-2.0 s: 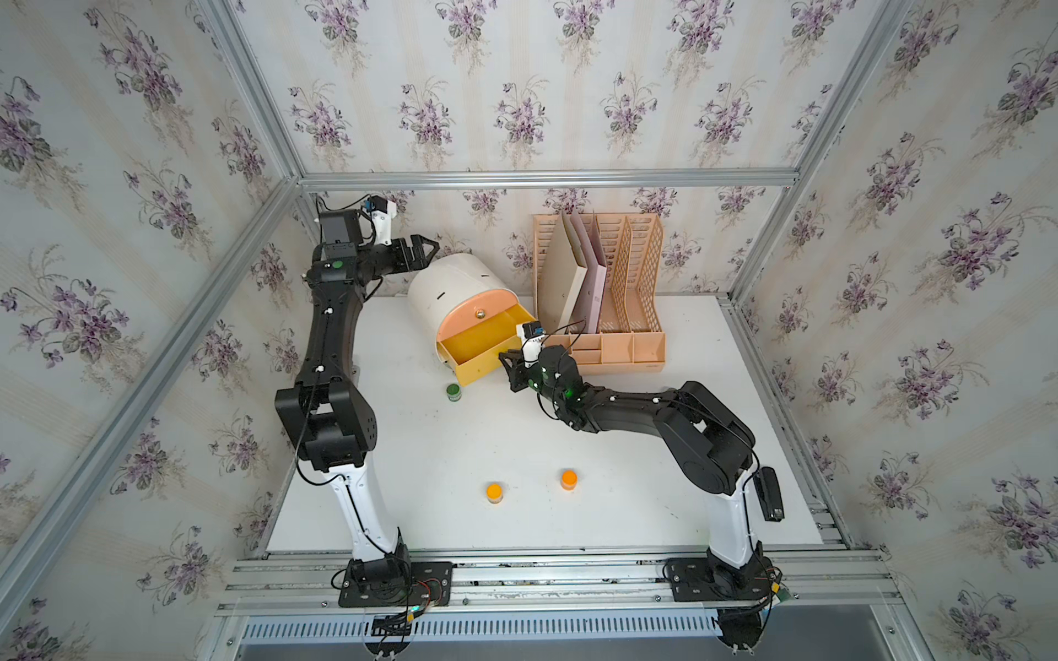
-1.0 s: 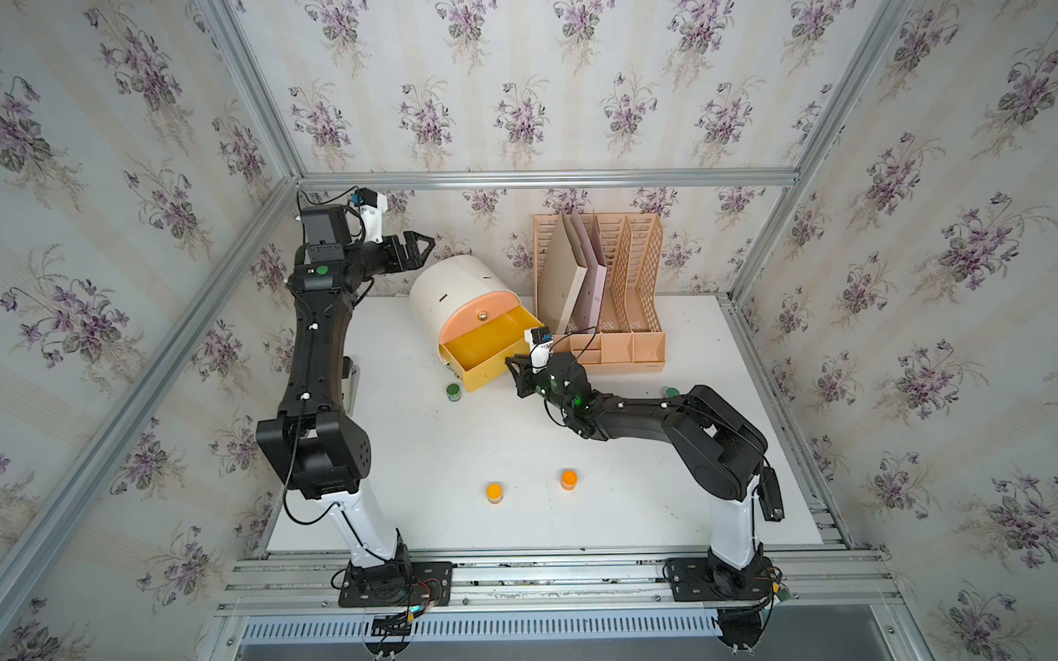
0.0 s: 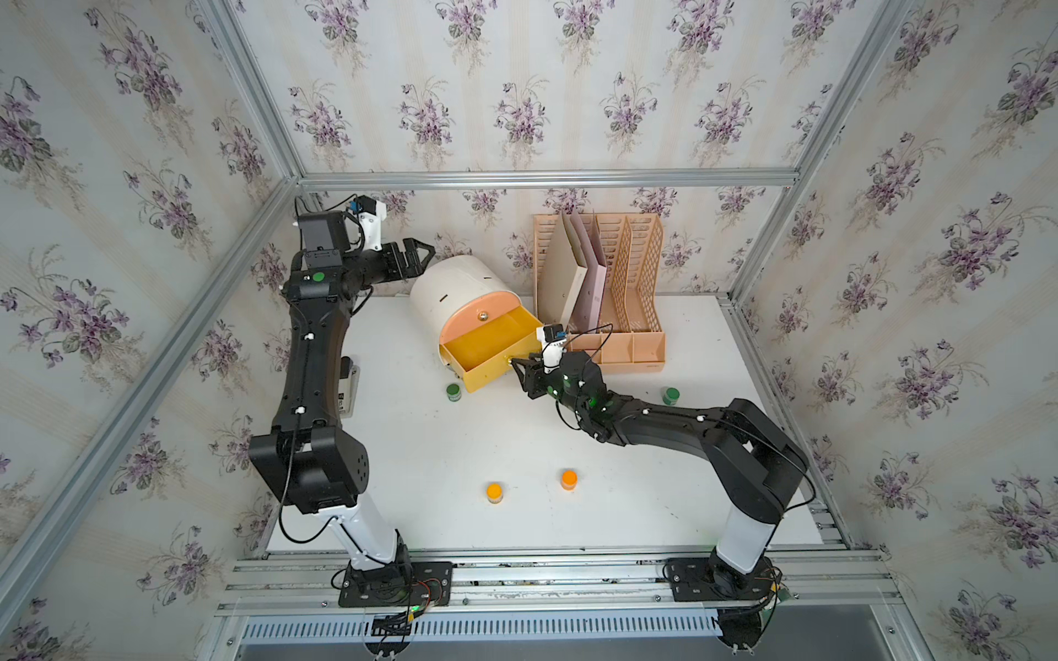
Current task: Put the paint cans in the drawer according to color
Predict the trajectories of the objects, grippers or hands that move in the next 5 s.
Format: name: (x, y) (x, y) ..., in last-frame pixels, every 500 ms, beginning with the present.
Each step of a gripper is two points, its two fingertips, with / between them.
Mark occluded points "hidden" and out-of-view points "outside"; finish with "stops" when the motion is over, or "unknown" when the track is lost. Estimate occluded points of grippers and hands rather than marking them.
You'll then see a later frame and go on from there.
orange paint can: (569, 479) (569, 479) (569, 479) hidden hidden hidden hidden (524, 454) hidden hidden hidden
robot's left gripper: (400, 256)/(433, 250) (450, 321)/(487, 320) (445, 357)/(487, 360) (438, 364)/(481, 368) (438, 367)/(481, 371) (437, 368)/(480, 372) (456, 387)/(497, 394) (496, 427)/(533, 443) (509, 443)/(533, 455) (515, 451)/(531, 459) (525, 430)/(537, 436)
robot's right gripper: (513, 361)/(529, 356) (550, 392)/(567, 388) (569, 461)/(589, 458) (564, 478)/(585, 475) (558, 480)/(575, 477) (529, 462)/(540, 459) (519, 448)/(537, 443) (581, 435)/(601, 433) (600, 431)/(621, 430) stops

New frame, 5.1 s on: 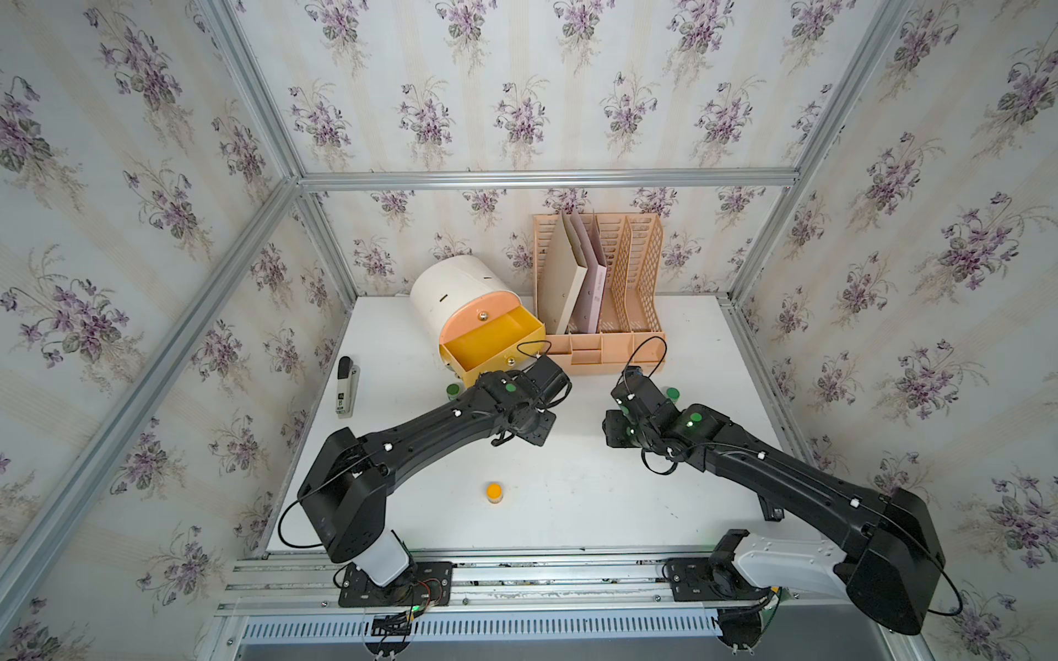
robot's left gripper: (526, 423)/(539, 430) (529, 365)/(542, 373) (514, 322)/(528, 327) (503, 326)/(515, 330) (502, 329)/(514, 333) (500, 328)/(516, 333) (495, 317)/(514, 323) (484, 369)/(506, 376) (468, 441)/(511, 459) (468, 482)/(511, 500) (478, 495)/(514, 509)
robot's right gripper: (604, 425)/(624, 425) (606, 422)/(626, 422) (605, 422)/(625, 422) (607, 427)/(624, 427) (608, 427)/(624, 427) (608, 428)/(624, 428) (608, 427)/(623, 427) (593, 432)/(607, 432) (583, 429)/(599, 429) stops

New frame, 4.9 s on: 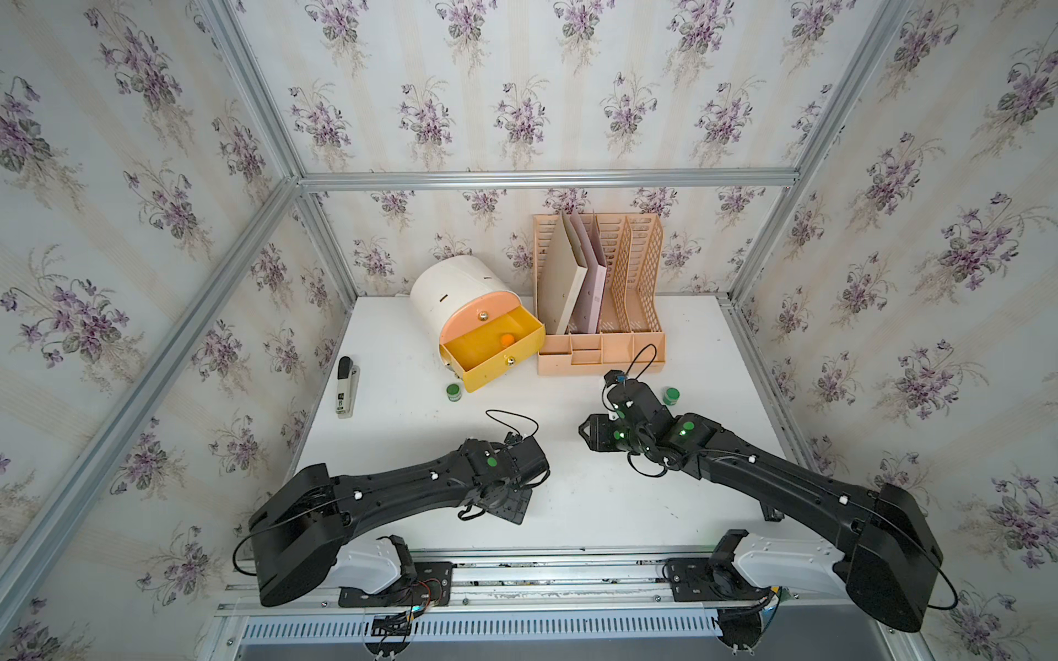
robot's left gripper: (477, 493)/(515, 508) (484, 498)/(507, 506) (483, 492)/(507, 499) (487, 494)/(501, 498) (487, 429)/(503, 433) (476, 360)/(492, 362) (463, 350)/(478, 352) (466, 352)/(480, 353) (467, 350)/(481, 352) (461, 344)/(482, 345) (423, 300)/(469, 303)
robot's right gripper: (580, 430)/(598, 429) (583, 431)/(600, 431) (584, 430)/(601, 430) (584, 430)/(601, 430) (585, 430)/(603, 430) (585, 427)/(602, 427) (585, 426)/(603, 426) (586, 425)/(604, 425) (587, 424)/(605, 424) (587, 424)/(605, 424) (569, 413)/(585, 410)

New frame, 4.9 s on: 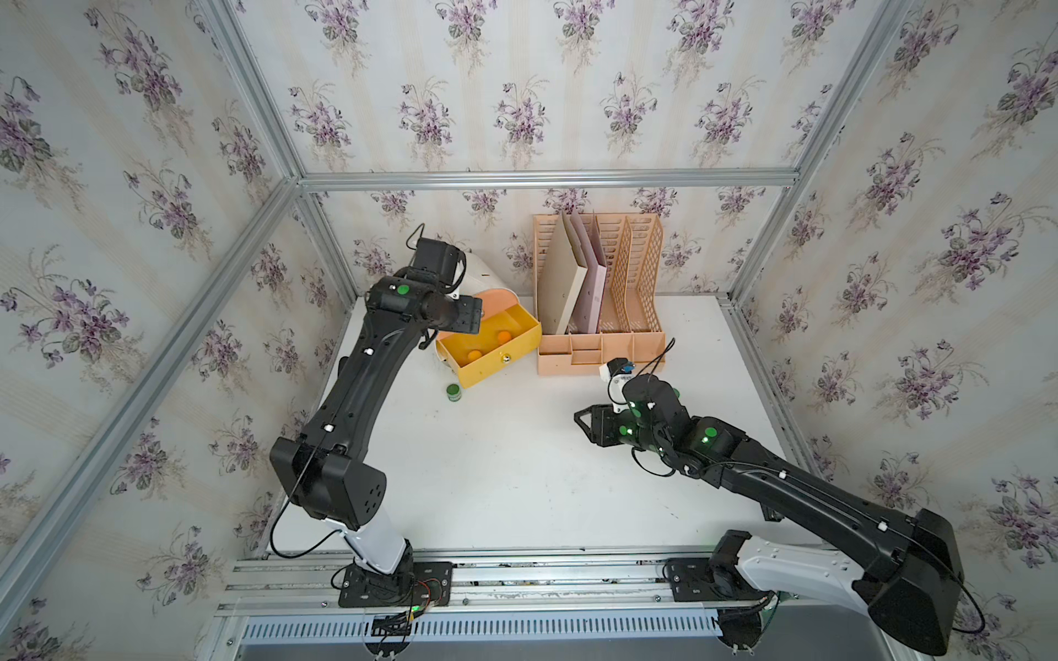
yellow drawer: (489, 344) (489, 344) (489, 344) (489, 344) (489, 344) (489, 344) (487, 341) (483, 338) (479, 332) (474, 326) (469, 322)
robot's left gripper: (438, 314)/(475, 317) (393, 279)/(435, 275) (384, 273)/(417, 262) (391, 267)/(421, 256) (397, 272)/(425, 261) (403, 273)/(429, 262) (407, 268)/(433, 260) (409, 268)/(435, 260) (420, 270)/(444, 264) stops
robot's right gripper: (575, 416)/(592, 415) (553, 396)/(567, 392) (524, 384)/(537, 379) (508, 378)/(520, 374) (497, 372)/(509, 368) (493, 369)/(504, 365) (488, 359)/(498, 355) (481, 357)/(491, 353) (474, 356)/(484, 352) (464, 347)/(473, 342) (459, 344)/(468, 339)

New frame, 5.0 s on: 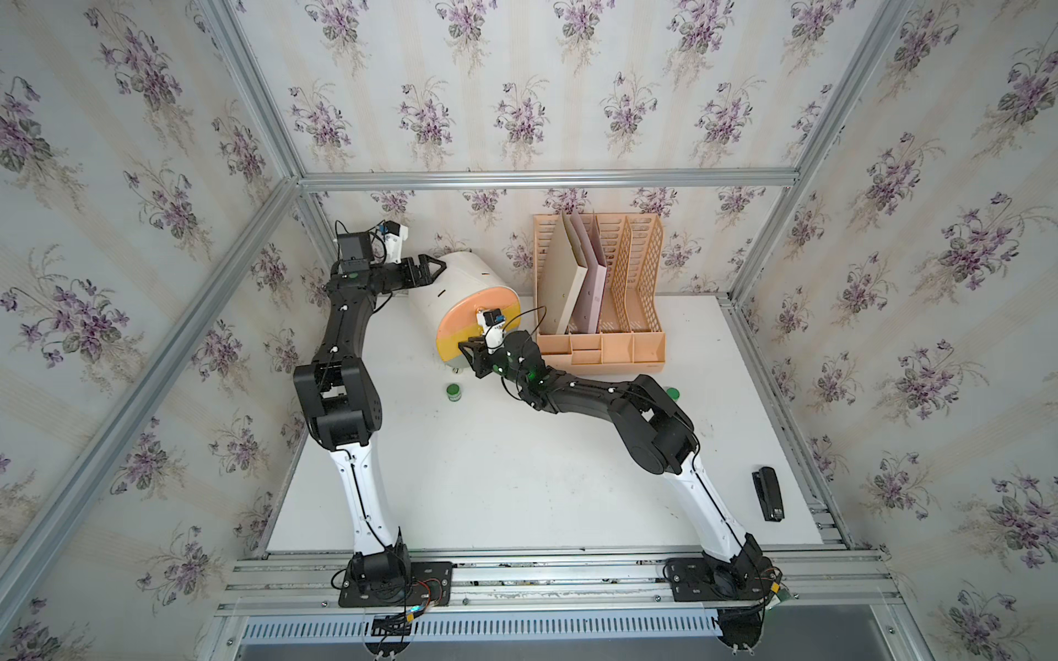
robot's right gripper: (459, 344)/(468, 339) (446, 342)/(455, 338) (461, 357)/(471, 352) (478, 352)/(489, 349) (480, 353)/(490, 354) (481, 348)/(487, 350) (479, 349)/(484, 351) (484, 352)/(486, 352) (489, 354)/(491, 354) (478, 345)/(485, 348) (468, 345)/(475, 349)

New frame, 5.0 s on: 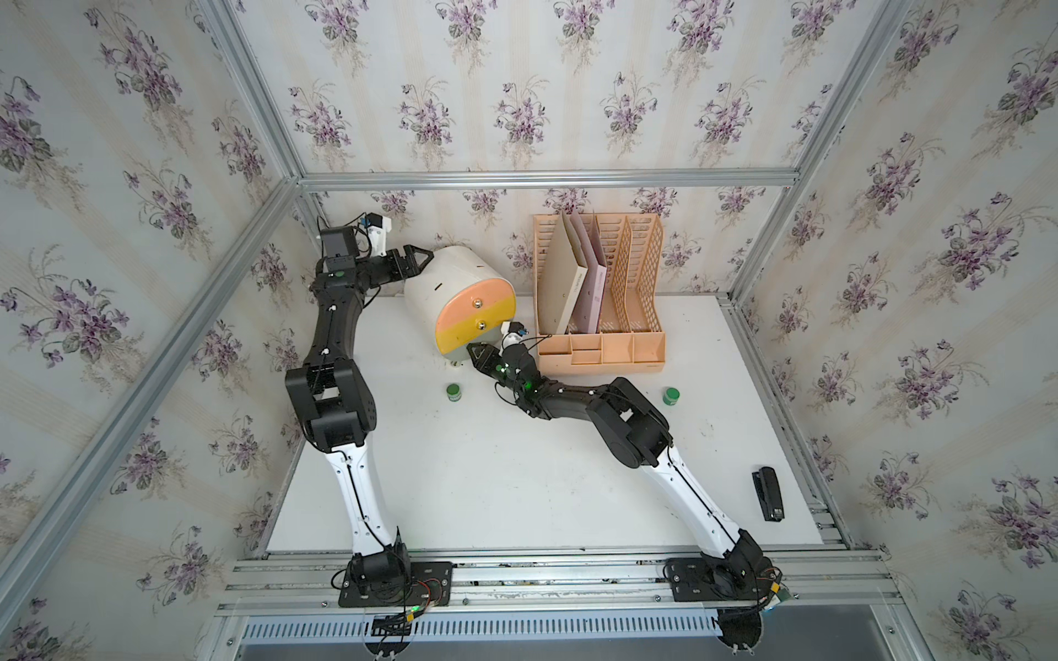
yellow drawer: (465, 316) (464, 315) (463, 314) (463, 314) (463, 314) (463, 314) (465, 315) (467, 317) (472, 324) (478, 334) (481, 344)
gray-green drawer: (471, 335) (470, 335) (470, 334) (470, 335) (470, 336) (471, 337) (477, 341) (484, 346) (491, 355) (498, 367) (501, 377)
white rounded drawer cabinet: (461, 302) (461, 302) (460, 301) (460, 300) (460, 300) (460, 299) (461, 301) (462, 303) (467, 309) (473, 319) (474, 327)
robot's right gripper: (468, 345)/(475, 349) (469, 351)/(477, 355) (475, 341)/(484, 347) (476, 342)/(483, 348) (476, 341)/(481, 345) (477, 342)/(481, 345) (483, 347)/(487, 350) (492, 357)/(496, 361) (496, 367)/(500, 370) (501, 380)/(506, 383) (508, 390)/(512, 392)

